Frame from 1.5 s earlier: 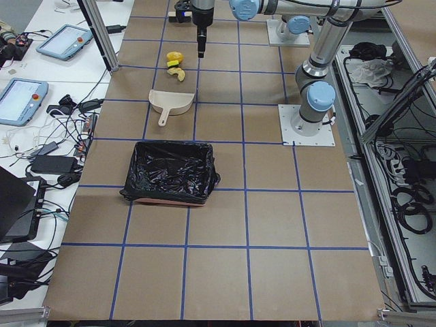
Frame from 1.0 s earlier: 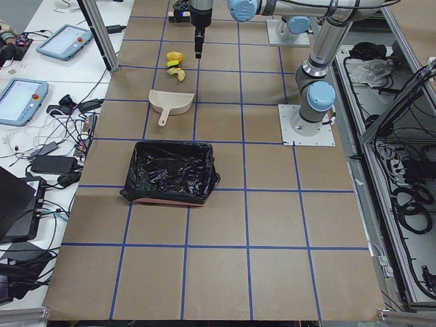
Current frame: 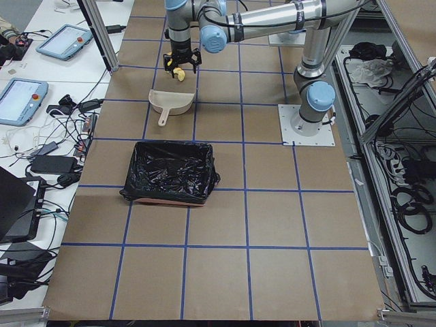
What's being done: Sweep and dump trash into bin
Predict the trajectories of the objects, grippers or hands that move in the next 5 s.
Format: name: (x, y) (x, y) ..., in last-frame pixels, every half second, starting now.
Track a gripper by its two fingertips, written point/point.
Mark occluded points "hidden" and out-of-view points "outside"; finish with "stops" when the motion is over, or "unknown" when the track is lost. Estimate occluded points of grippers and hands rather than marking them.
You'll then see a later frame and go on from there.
robot's left gripper: (175, 77)/(194, 72) (159, 93)/(179, 94) (157, 107)/(175, 107) (155, 113)/(173, 113) (156, 116)/(174, 116) (157, 118)/(174, 118) (162, 118)/(170, 118) stops
robot's right gripper: outside outside outside (204, 2)/outside (203, 11)/(201, 3) (203, 15)/(202, 8) (203, 17)/(203, 11) (203, 17)/(203, 12) (203, 17)/(203, 13) (203, 16)/(203, 14) (200, 13)/(200, 11)

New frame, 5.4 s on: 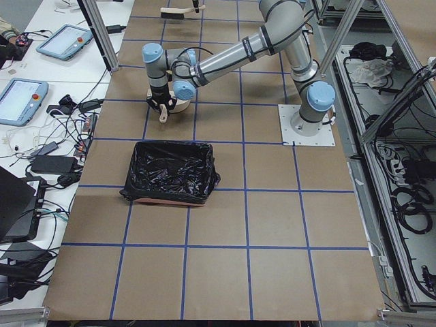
hand brush with black bristles: (178, 12) (177, 25) (179, 34) (181, 42) (184, 50) (183, 58) hidden hidden hidden hidden hidden
orange-yellow bun: hidden hidden hidden hidden hidden (171, 69) (169, 75) (166, 83) (164, 88) (162, 90) (160, 91)
robot's right gripper: (196, 17)/(197, 15) (195, 30)/(196, 28) (198, 39)/(199, 37) (202, 48)/(202, 46) (203, 53)/(204, 51) (203, 58)/(204, 56) (201, 66)/(202, 64) (201, 76)/(202, 73) (201, 83)/(202, 81) stops

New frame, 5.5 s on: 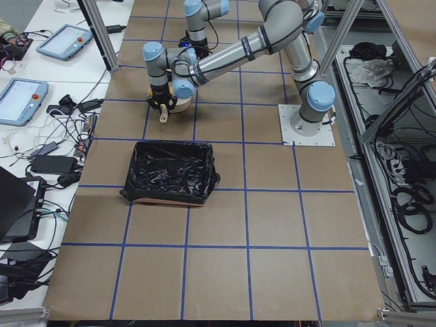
robot's right gripper: (204, 78)/(206, 75) (210, 77)/(211, 74) (213, 80)/(214, 77) (212, 84)/(213, 81) (210, 85)/(212, 83) (208, 89)/(210, 87) (205, 89)/(208, 88) (208, 80)/(211, 78) (212, 78)/(215, 76) (214, 79)/(216, 76) (214, 83)/(216, 80)

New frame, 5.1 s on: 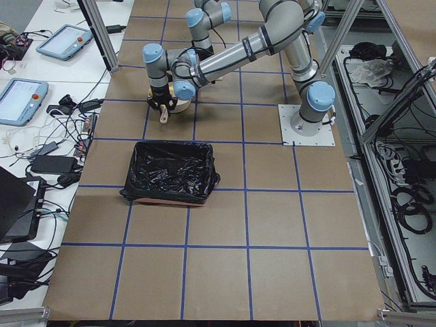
beige dustpan: (170, 102) (170, 102) (170, 102) (169, 101) (168, 101) (166, 101) (162, 104) (160, 112) (157, 120) (160, 131) (169, 146)
hand brush with black bristles: (191, 80) (190, 84) (186, 89) (185, 78) (185, 64) (183, 46) (176, 25) (178, 19) (179, 12) (181, 10) (183, 12)
orange-yellow bun: (158, 93) (158, 93) (158, 93) (157, 93) (157, 93) (155, 93) (151, 96) (147, 103) (143, 110) (145, 121) (151, 130)
small yellow sponge: hidden hidden hidden hidden hidden hidden hidden hidden hidden (150, 136) (155, 146)
robot's left gripper: (163, 116)/(169, 116) (163, 116)/(169, 116) (163, 116)/(169, 116) (163, 115)/(169, 116) (162, 115)/(169, 115) (161, 116)/(168, 116) (159, 122)/(166, 121) (158, 126)/(165, 125) (159, 137)/(167, 135) (167, 157)/(176, 154) (174, 174)/(183, 173)
robot's right gripper: (214, 84)/(216, 82) (213, 89)/(215, 87) (209, 95)/(211, 93) (207, 91)/(210, 89) (211, 76)/(214, 74) (203, 55)/(205, 52) (194, 25)/(195, 22) (196, 12)/(196, 10) (197, 12)/(198, 10) (199, 11)/(199, 9) (202, 14)/(202, 12)

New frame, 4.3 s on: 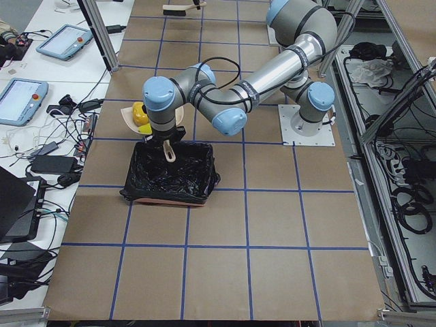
beige dustpan: (155, 124) (165, 139) (174, 153) (184, 166) (189, 173) (191, 177) (191, 179) (190, 180) (188, 180) (183, 180) (175, 177)
hand brush with black bristles: (180, 9) (182, 11) (185, 13) (187, 15) stops
orange-yellow bun: (141, 114) (150, 129) hidden hidden hidden (176, 161) (176, 161) (175, 161) (182, 161) (193, 161) (195, 162)
small yellow sponge: (146, 129) (154, 145) hidden hidden hidden (181, 178) (181, 178) (180, 177) (177, 175) (173, 171) hidden
pale croissant piece: hidden hidden hidden (199, 166) (199, 168) (198, 172) (197, 173) (195, 173) (193, 171) (190, 169) (190, 169)
robot's left gripper: (163, 148)/(171, 146) (171, 167)/(180, 165) (177, 184)/(187, 183) (180, 197)/(189, 196) (176, 197)/(185, 197) (170, 196)/(180, 197) (165, 195)/(173, 198) (160, 191)/(168, 193) (154, 184)/(162, 185) (150, 181)/(158, 183) (143, 176)/(151, 178)
robot's right gripper: (198, 11)/(199, 9) (201, 13)/(201, 11) (202, 15)/(203, 13) (201, 15)/(202, 9) (195, 6)/outside outside outside (196, 1)/outside (199, 1)/outside stops

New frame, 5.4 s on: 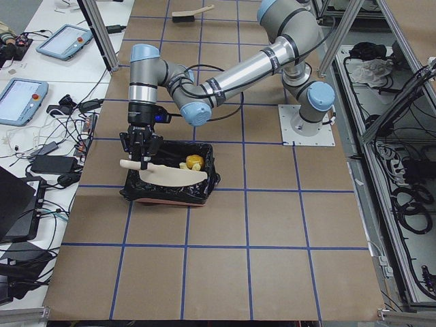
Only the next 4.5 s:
beige dustpan: (169, 174) (168, 172) (167, 169) (165, 162) (159, 158) (154, 152) (161, 127) (167, 105) (166, 103) (166, 101)
robot's left gripper: (135, 168)/(144, 169) (135, 164)/(144, 165) (134, 157)/(143, 158) (138, 152)/(147, 153) (133, 146)/(142, 148) (121, 137)/(128, 141) (133, 126)/(140, 130) (146, 111)/(154, 114) (154, 115)/(161, 115) (158, 116)/(164, 116)

